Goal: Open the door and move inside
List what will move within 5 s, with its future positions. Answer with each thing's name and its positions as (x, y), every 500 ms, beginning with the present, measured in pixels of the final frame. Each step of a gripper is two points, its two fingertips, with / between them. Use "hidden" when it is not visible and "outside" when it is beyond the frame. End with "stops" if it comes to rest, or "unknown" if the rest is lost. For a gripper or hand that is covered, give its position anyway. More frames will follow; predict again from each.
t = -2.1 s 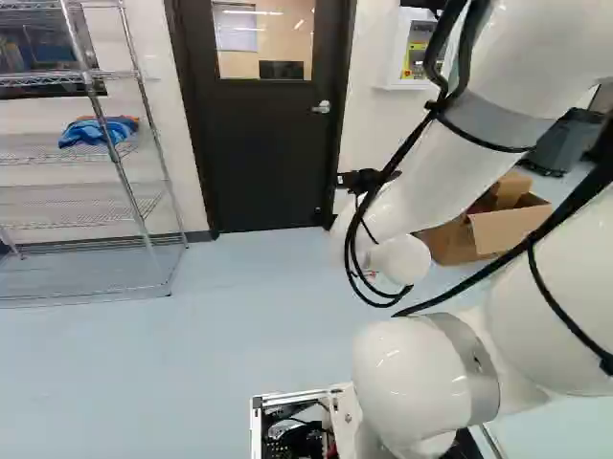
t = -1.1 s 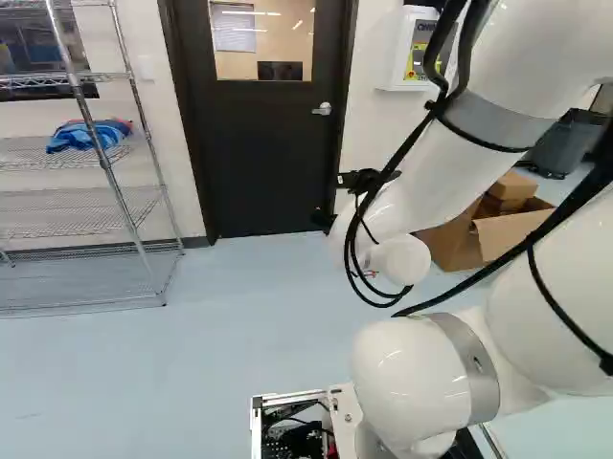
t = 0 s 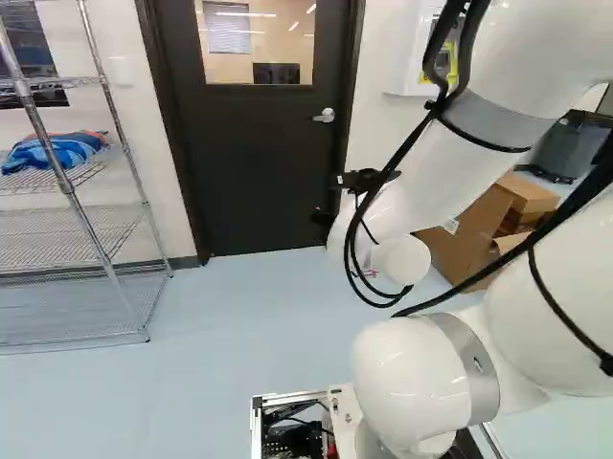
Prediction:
dark door with window: (259, 120) (256, 124) (255, 128) (254, 133) (252, 138) (249, 143) (245, 148) stops
robot's right gripper: (317, 208)/(359, 206) (317, 208)/(359, 206) (317, 208)/(359, 206) (317, 208)/(359, 206) (317, 208)/(359, 206) (317, 208)/(359, 206) (317, 208)/(359, 206) (317, 208)/(359, 206) (316, 195)/(358, 194) (316, 181)/(357, 180) (315, 166)/(356, 166)

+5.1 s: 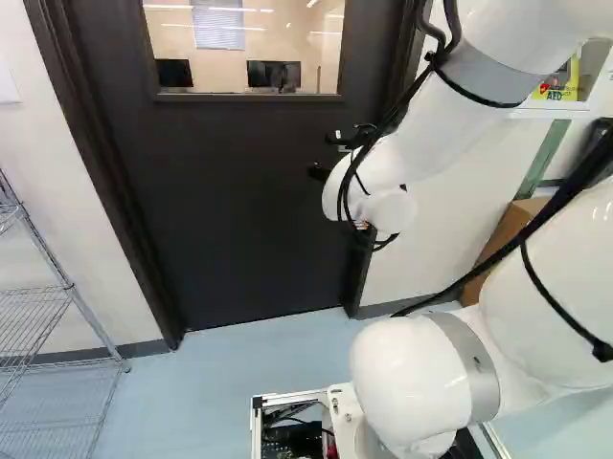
robot's right gripper: (315, 164)/(356, 163) (314, 150)/(355, 149) (314, 136)/(354, 136) (313, 129)/(352, 130) (312, 129)/(351, 129) (310, 133)/(349, 134) (312, 144)/(349, 144) (311, 155)/(348, 154) (310, 165)/(346, 164) (312, 170)/(347, 170) (316, 163)/(350, 168)

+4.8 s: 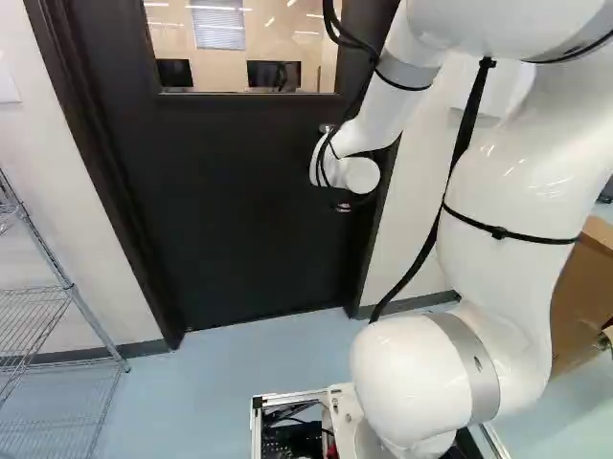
dark door with window: (242, 148) (242, 147) (240, 145) (237, 143) (234, 141) (231, 140) (227, 138) (223, 137) stops
robot's right gripper: (314, 166)/(349, 169) (320, 159)/(352, 168) (321, 155)/(352, 167) (314, 152)/(344, 163) (296, 149)/(325, 157) (274, 149)/(304, 150) (267, 146)/(296, 147) (265, 146)/(295, 147) (271, 149)/(301, 150) (277, 152)/(308, 154) (284, 156)/(316, 157)

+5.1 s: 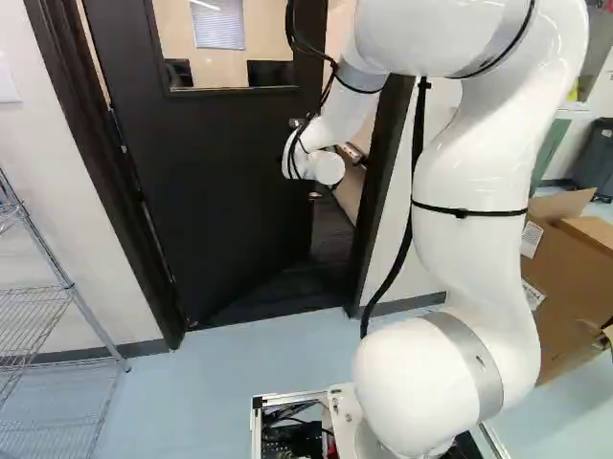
dark door with window: (221, 136) (221, 136) (221, 136) (221, 136) (221, 136) (221, 136) (223, 136) (227, 137) (249, 138) (259, 141) (264, 145)
robot's right gripper: (285, 156)/(318, 158) (293, 158)/(327, 159) (299, 163)/(334, 161) (307, 168)/(342, 164) (317, 172)/(354, 168) (321, 174)/(360, 170) stops

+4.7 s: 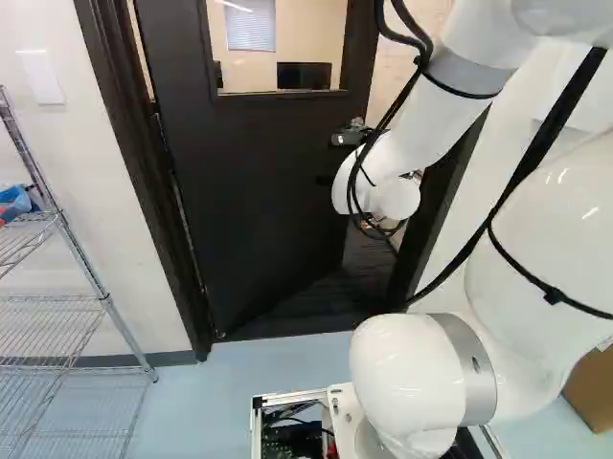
dark door with window: (262, 142) (265, 146) (267, 151) (269, 156) (270, 158) (270, 159) (267, 158) (262, 157) (258, 156) (252, 154) (245, 153)
robot's right gripper: (321, 174)/(360, 170) (321, 174)/(360, 170) (321, 174)/(360, 170) (321, 174)/(360, 170) (321, 174)/(359, 170) (317, 172)/(355, 169) (312, 169)/(350, 168) (307, 167)/(344, 167) (302, 165)/(338, 167) (296, 163)/(332, 166) (286, 161)/(322, 165)

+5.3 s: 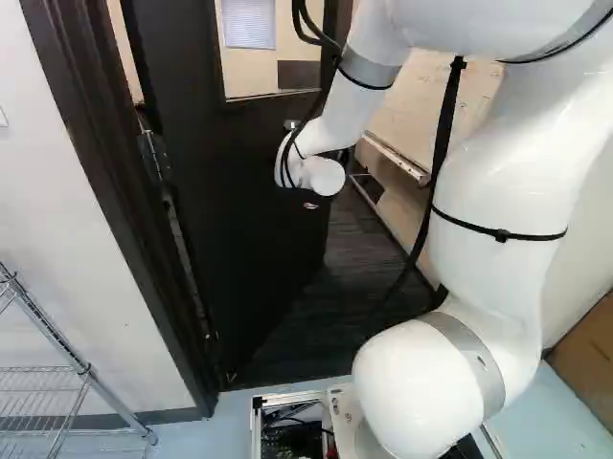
dark door with window: (241, 152) (233, 150) (225, 149) (216, 148) (206, 147) (197, 146) (189, 146) stops
robot's right gripper: (280, 161)/(315, 163) (269, 160)/(304, 162) (259, 158)/(294, 160) (247, 157)/(282, 158) (235, 156)/(270, 156) (224, 155)/(258, 154) (215, 155)/(249, 152) (211, 155)/(246, 152) (216, 155)/(251, 152) (230, 154)/(263, 152) (243, 154)/(276, 153)

